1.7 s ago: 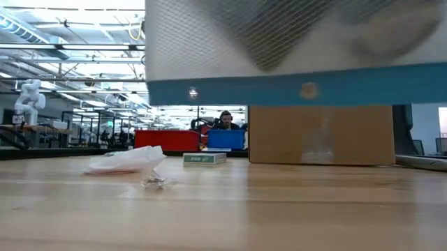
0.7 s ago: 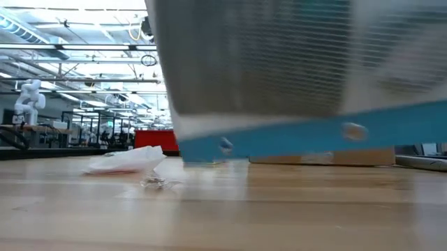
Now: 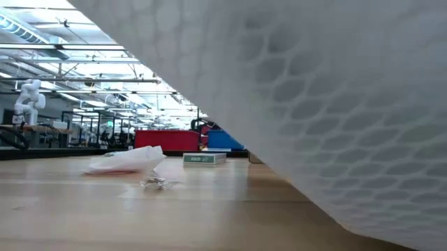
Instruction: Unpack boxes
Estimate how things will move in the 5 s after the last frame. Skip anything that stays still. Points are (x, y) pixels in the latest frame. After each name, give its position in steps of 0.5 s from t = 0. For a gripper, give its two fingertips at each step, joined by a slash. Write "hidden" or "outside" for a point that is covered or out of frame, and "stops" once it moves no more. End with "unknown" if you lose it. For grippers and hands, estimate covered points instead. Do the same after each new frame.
white mesh pouch with blue trim: (307, 77) (300, 77) (292, 77) (283, 79) (264, 88) (244, 98) (278, 100) (305, 89) (307, 81) (307, 84) (310, 86)
white and pink packet: (127, 161) (127, 161) (127, 161) (127, 161) (127, 161) (127, 161) (127, 161) (127, 161) (130, 155) (134, 144) hidden
black robot gripper: outside outside outside outside outside outside outside (96, 117)/(129, 120) (104, 123)/(127, 125) (117, 134)/(124, 134) outside

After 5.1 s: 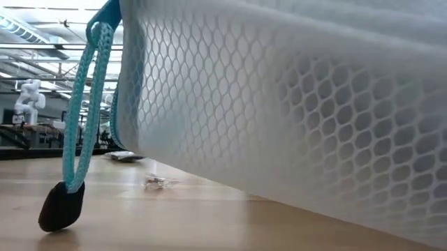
white mesh pouch with blue trim: (311, 87) (311, 87) (333, 77) (354, 67) (351, 61) (321, 55) (328, 38) (342, 24) (340, 21) (332, 21) (323, 21)
white and pink packet: hidden hidden hidden (260, 10) hidden hidden hidden hidden hidden hidden (213, 10)
black robot gripper: outside outside outside (262, 6)/(267, 3) (262, 2)/(267, 1) outside outside outside outside outside (182, 3)/(189, 0)

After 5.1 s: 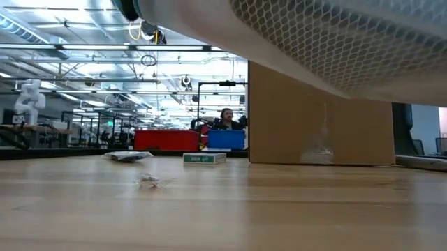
white mesh pouch with blue trim: (321, 21) (314, 24) (279, 63) (154, 87) (139, 85) (136, 84) (142, 84) (152, 83) (188, 83) (254, 97) (335, 73)
white and pink packet: (213, 10) (203, 14) hidden hidden hidden hidden hidden hidden hidden hidden hidden
small crumpled clear wrapper: (149, 181) (149, 181) (149, 181) hidden hidden hidden hidden hidden hidden (95, 180) (95, 180)
black robot gripper: (182, 3)/(189, 0) (189, 29)/(196, 17) outside outside outside outside outside outside outside outside (141, 49)/(150, 48)

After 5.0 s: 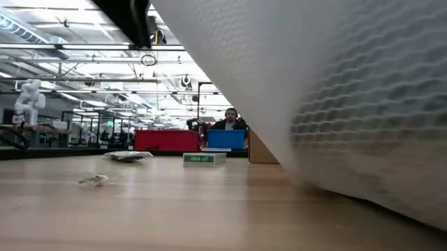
white mesh pouch with blue trim: (335, 73) (332, 73) (332, 73) (332, 73) (332, 73) (329, 71) (326, 70) stops
dark item in silvery plastic packet: (128, 156) (128, 156) (127, 156) (127, 156) (123, 158) (129, 158) (131, 158) (131, 158) (138, 158) (149, 158) (158, 148)
black robot gripper: (141, 49)/(150, 48) (112, 142)/(117, 139) (116, 146)/(128, 145) (120, 150)/(139, 150) (119, 155)/(137, 155) (139, 139)/(146, 139) (138, 93)/(141, 92) (122, 106)/(131, 106) (123, 128)/(135, 129) (137, 145)/(149, 146) (149, 147)/(161, 148)

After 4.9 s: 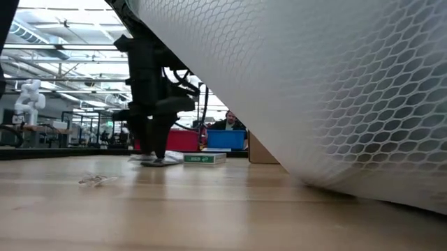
white mesh pouch with blue trim: (325, 70) (325, 70) (325, 70) (325, 70) (328, 70) (314, 73) (342, 70) (370, 63) (375, 63) (381, 63) (381, 63)
dark item in silvery plastic packet: (158, 158) (159, 107) (161, 66) hidden hidden hidden hidden hidden hidden hidden hidden
small green and white box: (205, 158) (214, 159) (221, 159) (221, 159) (221, 159) (221, 159) (221, 159) (221, 159) (223, 159) stops
black robot gripper: (147, 158)/(160, 159) (154, 106)/(163, 106) (166, 43)/(171, 41) outside outside outside (213, 35)/(219, 33) (199, 106)/(204, 103) (206, 129)/(221, 129) (212, 153)/(238, 154) (209, 153)/(235, 158)

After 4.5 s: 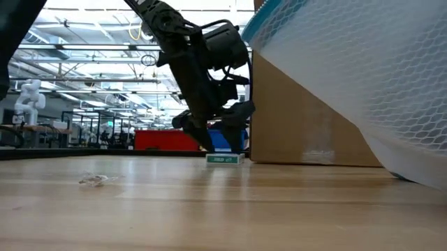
white mesh pouch with blue trim: (381, 63) (381, 63) (381, 63) (380, 63) (376, 64) (369, 70) (366, 75) (363, 82) (360, 89) (358, 93) (356, 94)
small green and white box: (225, 159) (225, 158) (224, 157) (224, 145) (225, 96) hidden hidden hidden (360, 122) (357, 123) (355, 123)
black robot gripper: (212, 153)/(238, 154) (209, 153)/(235, 158) (205, 153)/(232, 162) (202, 141)/(230, 151) (203, 93)/(232, 97) outside (277, 27)/(291, 19) (285, 40)/(297, 26) (292, 53)/(303, 33) (262, 76)/(284, 55) (247, 92)/(269, 75)

